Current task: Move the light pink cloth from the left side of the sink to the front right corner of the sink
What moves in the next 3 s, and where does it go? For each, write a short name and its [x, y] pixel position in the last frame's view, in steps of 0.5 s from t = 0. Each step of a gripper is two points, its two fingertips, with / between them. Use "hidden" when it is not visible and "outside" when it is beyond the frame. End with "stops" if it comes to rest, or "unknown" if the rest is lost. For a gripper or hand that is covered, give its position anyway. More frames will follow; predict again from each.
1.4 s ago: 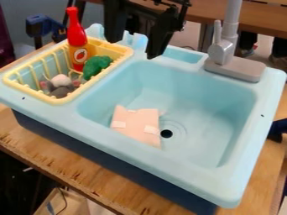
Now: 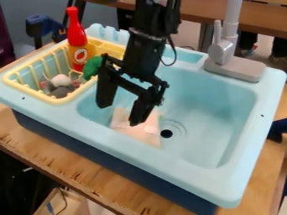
light pink cloth: [136, 126] [136, 126] [136, 126] [138, 128] [142, 132] [165, 142] [180, 148]
black robot gripper: [104, 106]/[135, 124] [111, 115]/[141, 132] [118, 124]/[147, 139] [125, 133]/[152, 145] [132, 142]/[157, 149] [155, 153]/[181, 160] [171, 156]/[201, 162]

